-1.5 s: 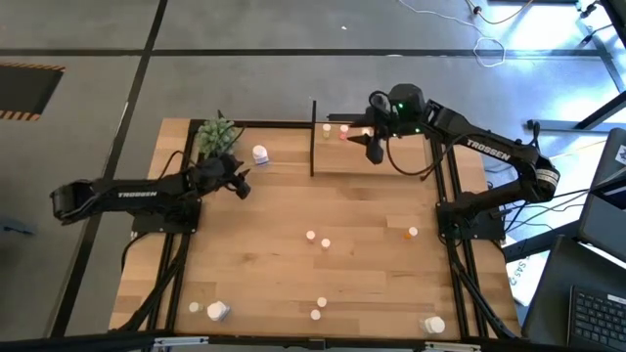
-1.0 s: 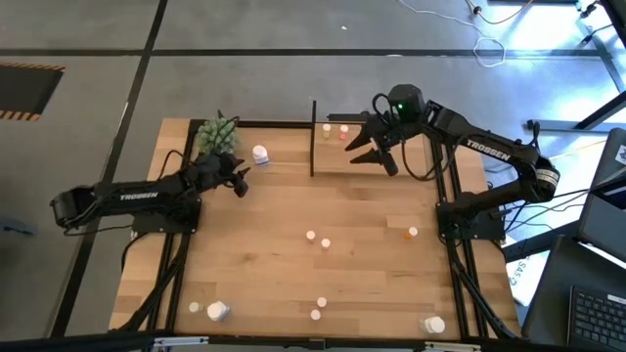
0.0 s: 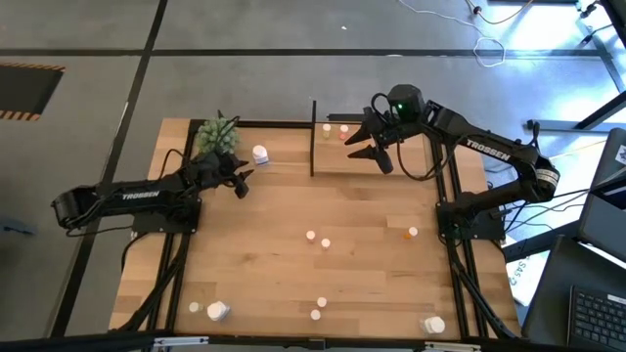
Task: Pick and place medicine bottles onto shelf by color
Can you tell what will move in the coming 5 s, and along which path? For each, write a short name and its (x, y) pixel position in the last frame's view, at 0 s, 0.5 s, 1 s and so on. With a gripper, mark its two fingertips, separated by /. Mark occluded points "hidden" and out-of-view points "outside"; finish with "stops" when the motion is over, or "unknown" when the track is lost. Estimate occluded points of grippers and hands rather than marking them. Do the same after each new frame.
white medicine bottle with blue label: (261, 156) (261, 156) (261, 156) (263, 157) (270, 157) (271, 157) (271, 157) (273, 157) (275, 158) (280, 160) (282, 160)
robot's left gripper: (250, 163)/(254, 170) (248, 161)/(254, 169) (248, 157)/(255, 166) (253, 156)/(260, 165) (263, 159)/(269, 168) (260, 157)/(268, 166) (261, 156)/(267, 165) (262, 157)/(268, 167) (268, 158)/(274, 167) (273, 163)/(278, 173) (270, 158)/(276, 167)

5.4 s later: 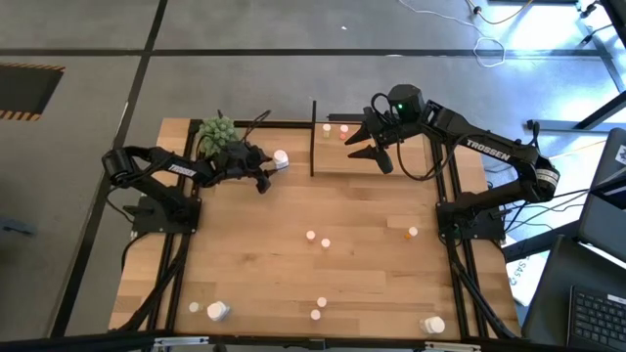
white medicine bottle with blue label: (282, 160) (282, 160) (282, 161) (283, 161) (283, 161) (280, 162) (276, 162) (273, 161) (271, 154) (269, 147) (281, 154)
robot's left gripper: (273, 160)/(278, 170) (273, 159)/(278, 168) (278, 159)/(283, 168) (278, 160)/(283, 170) (279, 161)/(283, 168) (279, 162)/(282, 168) (280, 159)/(283, 165) (267, 163)/(270, 169) (263, 156)/(265, 163) (265, 144)/(269, 153) (272, 149)/(275, 158)
robot's right gripper: (348, 156)/(345, 144) (348, 156)/(345, 144) (348, 156)/(345, 144) (348, 156)/(345, 144) (348, 156)/(345, 144) (348, 156)/(345, 144) (348, 156)/(345, 144) (348, 156)/(345, 144) (348, 156)/(345, 144) (343, 147)/(343, 137) (331, 147)/(330, 135)

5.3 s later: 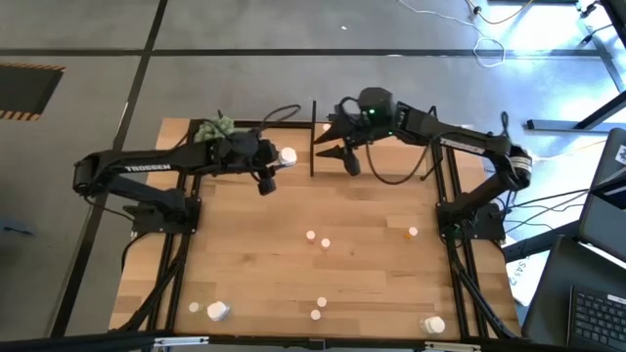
robot's right gripper: (316, 154)/(314, 143) (308, 153)/(307, 142) (307, 160)/(305, 146) (296, 159)/(295, 145) (294, 163)/(291, 150) (293, 166)/(290, 152) (294, 166)/(290, 153) (291, 171)/(288, 158) stops

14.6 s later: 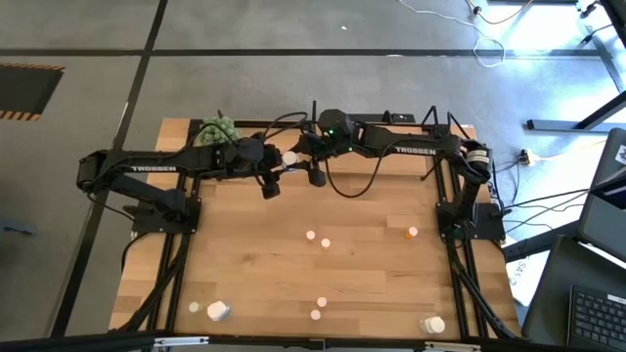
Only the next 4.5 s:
white medicine bottle with blue label: (290, 162) (290, 161) (290, 161) (292, 160) (293, 160) (295, 161) (298, 160) (309, 154) (335, 138) (365, 128)
robot's right gripper: (287, 165)/(286, 154) (287, 165)/(286, 153) (287, 164)/(286, 153) (287, 163)/(286, 152) (290, 164)/(290, 153) (292, 164)/(291, 153) (293, 162)/(294, 152) (301, 162)/(301, 151) (328, 139)/(330, 128) (360, 130)/(364, 119)

